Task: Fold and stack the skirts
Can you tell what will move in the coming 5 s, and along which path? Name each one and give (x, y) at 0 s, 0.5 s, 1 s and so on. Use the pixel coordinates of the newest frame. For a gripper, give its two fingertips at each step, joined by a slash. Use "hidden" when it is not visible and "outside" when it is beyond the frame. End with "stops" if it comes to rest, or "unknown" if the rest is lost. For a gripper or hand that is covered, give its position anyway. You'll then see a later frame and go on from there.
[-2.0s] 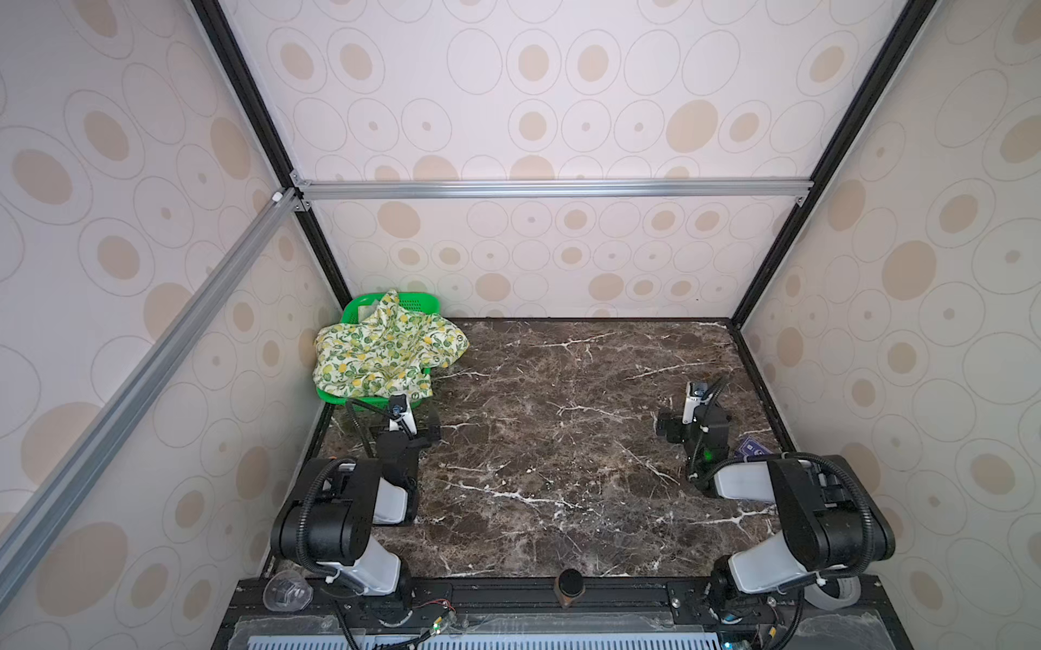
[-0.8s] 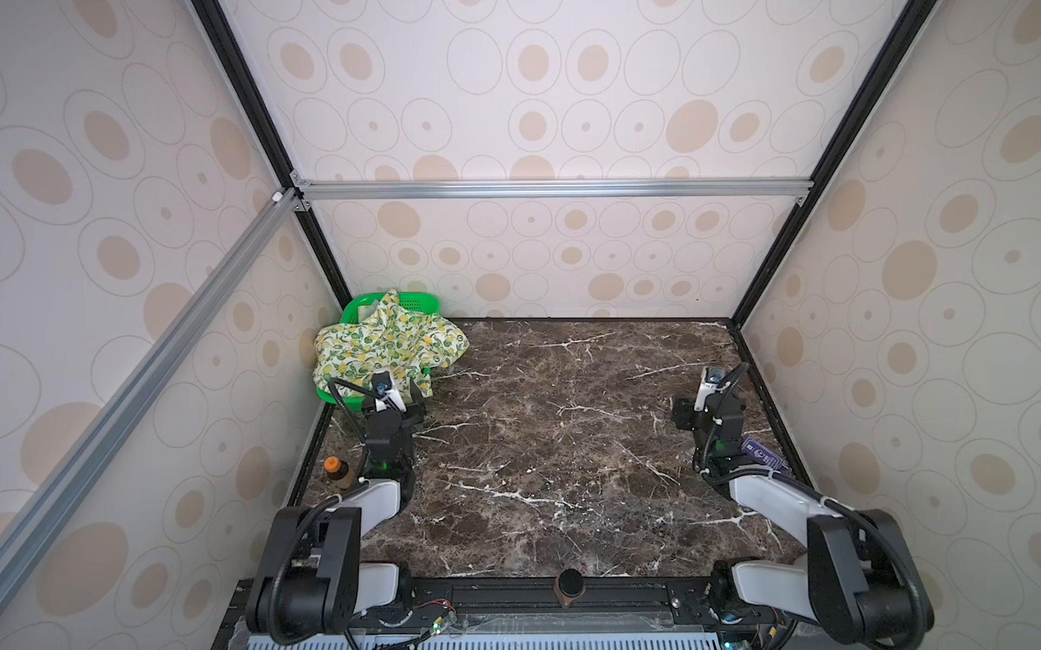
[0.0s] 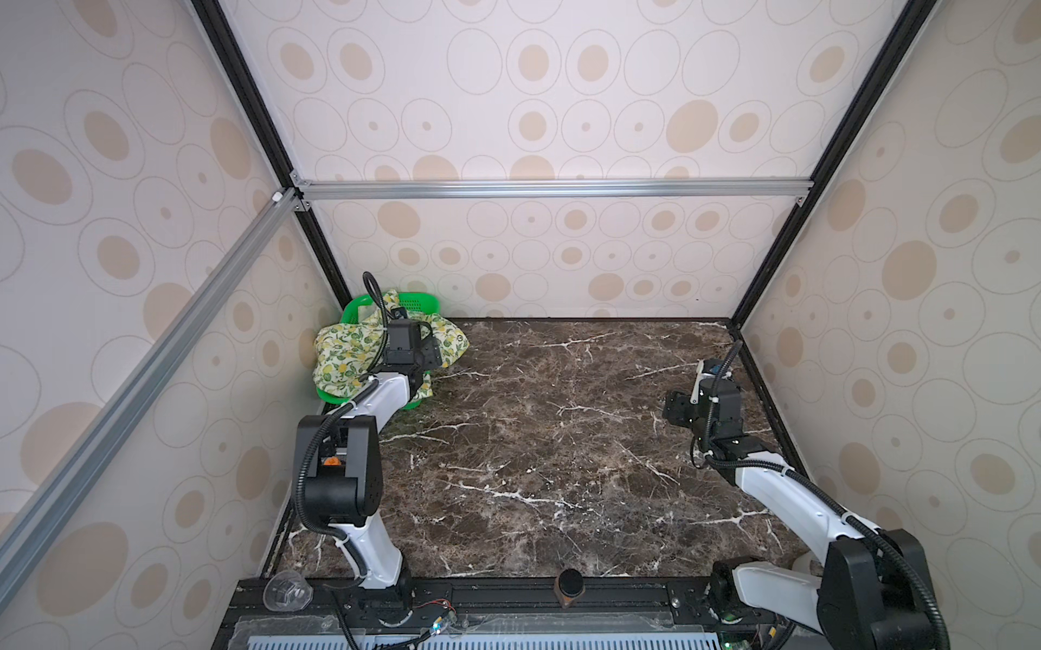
lemon-print skirt: (387, 349) (385, 349) (429, 332) (473, 315) (512, 347) (551, 378) (583, 403) (584, 403) (583, 402) (572, 403) (565, 417)
left gripper: (413, 346)/(433, 340) (421, 356)/(428, 354) (449, 318)/(455, 318) (477, 279)/(481, 283) (501, 321)/(506, 325) (525, 363)/(530, 366) (542, 403)/(547, 406) (529, 434)/(534, 439) (517, 452)/(522, 456) (509, 448)/(514, 450) (498, 439)/(503, 441)
right gripper: (665, 401)/(680, 396) (665, 401)/(680, 396) (666, 399)/(681, 394) (667, 396)/(682, 392) (649, 416)/(661, 408) (632, 436)/(640, 424) (615, 451)/(620, 436) (600, 446)/(605, 432) (595, 440)/(599, 430) (606, 436)/(609, 429) (625, 442)/(627, 435)

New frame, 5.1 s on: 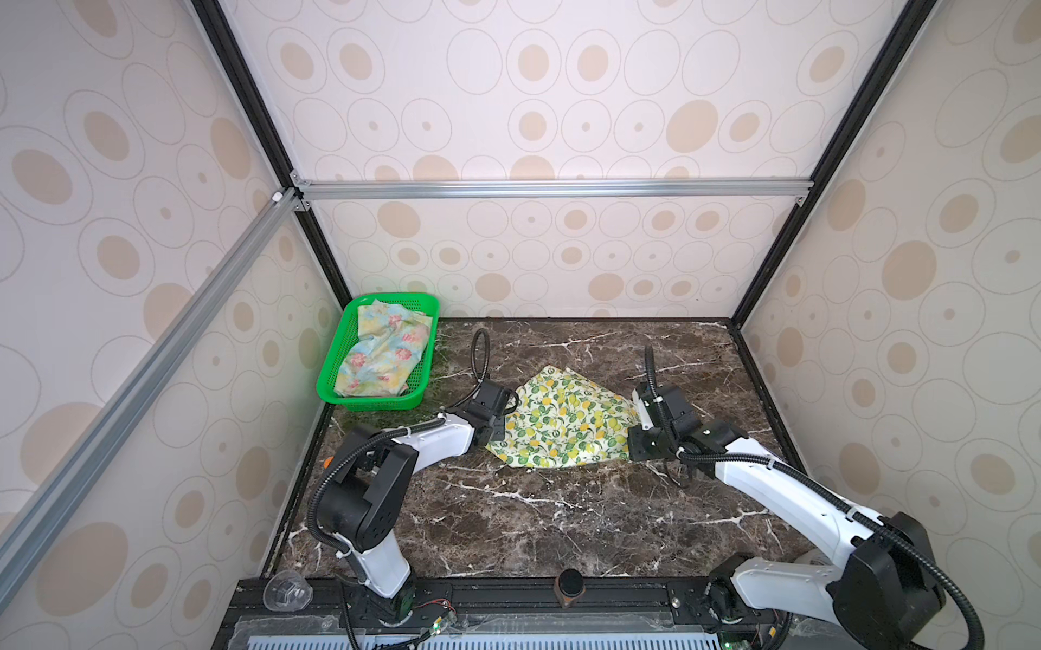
lemon-print skirt: (564, 421) (567, 423) (568, 423) (568, 421) (570, 421) (572, 421) (572, 421) (570, 419) (564, 411) (586, 401) (586, 364)
left gripper: (496, 437)/(501, 439) (503, 445)/(508, 447) (508, 442)/(513, 444) (486, 431)/(491, 433) (482, 433)/(487, 435) (484, 430)/(489, 430) (485, 426)/(490, 425) (485, 419)/(490, 417) (486, 392)/(491, 388) (475, 343)/(478, 340) (486, 304)/(490, 301)
right gripper: (629, 444)/(631, 437) (623, 453)/(625, 446) (611, 457)/(614, 450) (623, 438)/(626, 432) (633, 433)/(637, 423) (632, 458)/(638, 446) (627, 474)/(632, 463) (619, 460)/(622, 455) (625, 426)/(628, 421) (636, 396)/(639, 392) (646, 346)/(649, 341)

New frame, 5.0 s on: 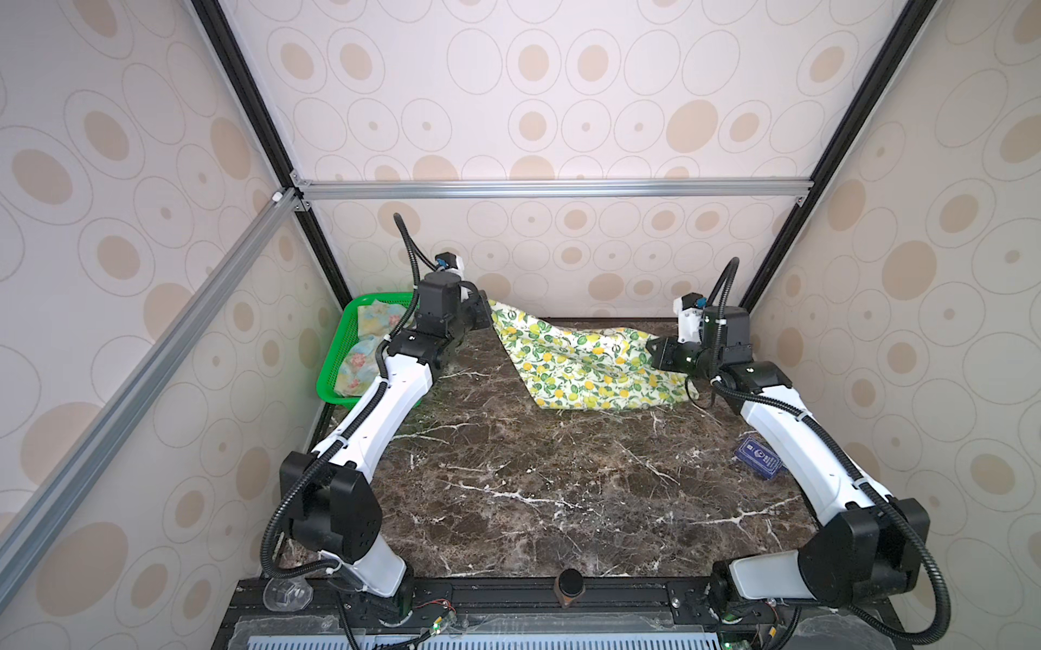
lemon-print skirt: (586, 364) (582, 381) (569, 403) (564, 386) (566, 387) (566, 388) (571, 393) (576, 414) stops
left gripper: (486, 304)/(490, 301) (481, 362)/(485, 359) (482, 422)/(487, 419) (486, 414)/(491, 411) (486, 417)/(491, 414) (486, 420)/(491, 417) (483, 414)/(488, 411) (480, 429)/(485, 426) (470, 435)/(478, 429) (488, 431)/(495, 426) (506, 427)/(512, 423)
right gripper: (646, 346)/(649, 341) (640, 391)/(643, 386) (623, 422)/(627, 416) (616, 415)/(623, 404) (621, 447)/(629, 433) (614, 440)/(619, 434) (618, 421)/(621, 416) (620, 461)/(626, 452) (612, 468)/(618, 460) (597, 469)/(602, 462) (582, 471)/(586, 464)

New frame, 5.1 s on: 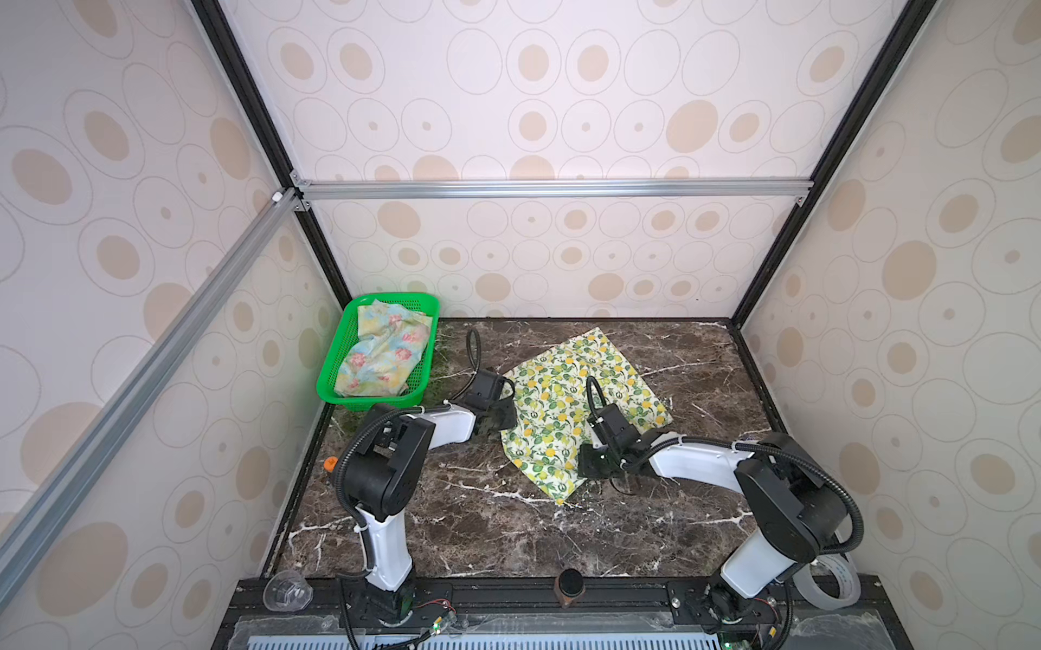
left gripper: (509, 426)/(516, 422) (501, 422)/(507, 419) (515, 461)/(521, 458) (520, 465)/(526, 459) (493, 448)/(499, 440) (466, 432)/(472, 420) (462, 426)/(468, 413) stops
right gripper: (579, 471)/(582, 465) (570, 457)/(573, 450) (611, 439)/(614, 433) (612, 443)/(615, 436) (603, 448)/(607, 440) (595, 452)/(599, 443) (591, 452)/(594, 443) stops

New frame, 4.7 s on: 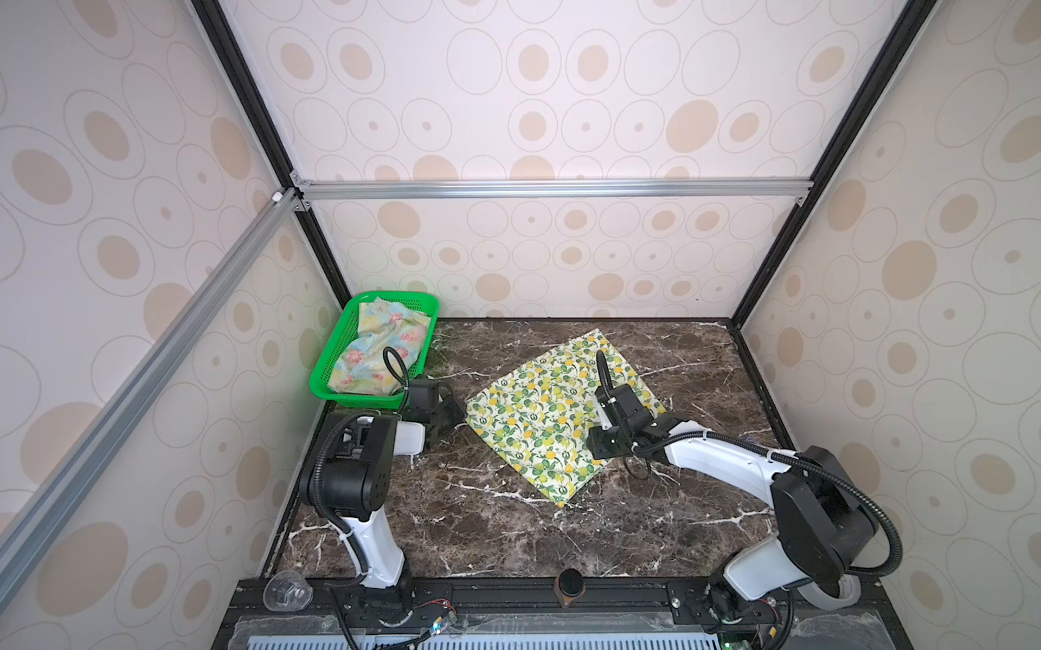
lemon-print skirt: (569, 416) (568, 416) (568, 416) (568, 416) (568, 416) (566, 416) (560, 414) (549, 418) (538, 429) (530, 436) (522, 444)
left gripper: (460, 419)/(465, 411) (460, 418)/(464, 413) (460, 418)/(464, 413) (460, 418)/(464, 413) (460, 418)/(464, 413) (459, 418)/(464, 413) (454, 401)/(458, 396) (446, 386)/(449, 382) (437, 383)/(441, 380) (433, 386)/(436, 383) (428, 389)/(431, 386)
right gripper: (587, 448)/(590, 440) (586, 452)/(589, 442) (568, 505)/(561, 491) (562, 515)/(553, 500) (555, 512)/(548, 501) (552, 506)/(547, 500) (555, 496)/(550, 490) (557, 490)/(552, 484) (550, 496)/(545, 491) (537, 508)/(533, 503) (524, 520)/(520, 515)

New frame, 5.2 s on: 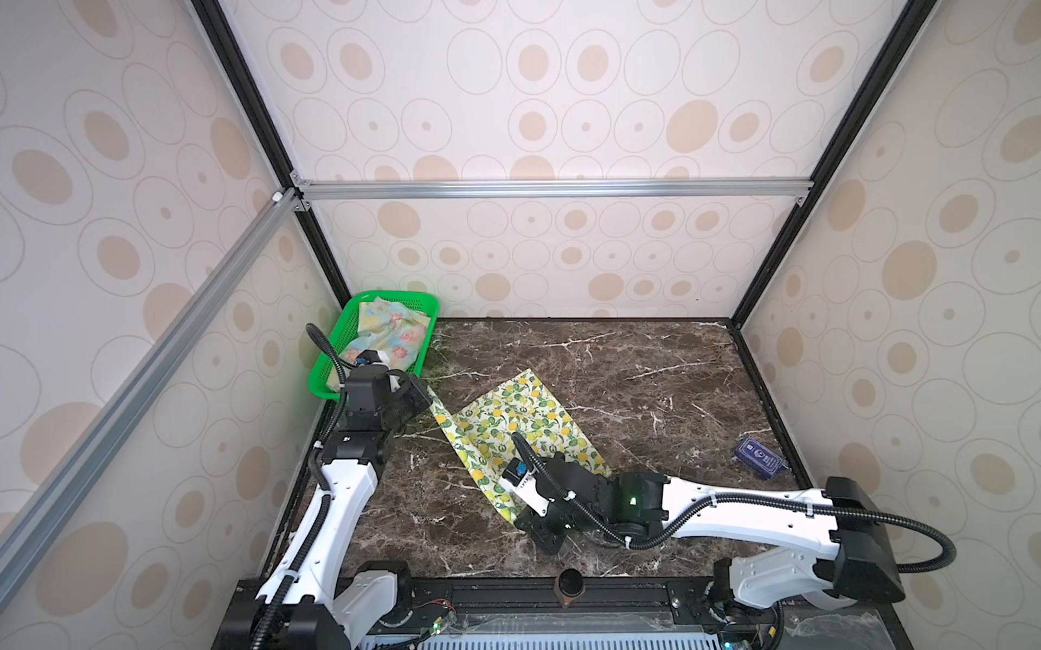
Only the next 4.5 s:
left gripper: (426, 390)/(429, 387) (449, 385)/(452, 382) (469, 380)/(472, 377) (472, 372)/(476, 369) (458, 369)/(461, 366) (442, 378)/(446, 375) (442, 392)/(446, 389) (465, 387)/(470, 383) (490, 374)/(494, 370) (507, 372)/(512, 369)
right gripper: (519, 525)/(516, 520) (536, 505)/(533, 500) (551, 488)/(548, 483) (554, 484)/(551, 479) (545, 493)/(542, 488) (530, 511)/(527, 506) (518, 524)/(515, 519) (529, 510)/(525, 505) (547, 492)/(543, 487) (555, 492)/(551, 487)

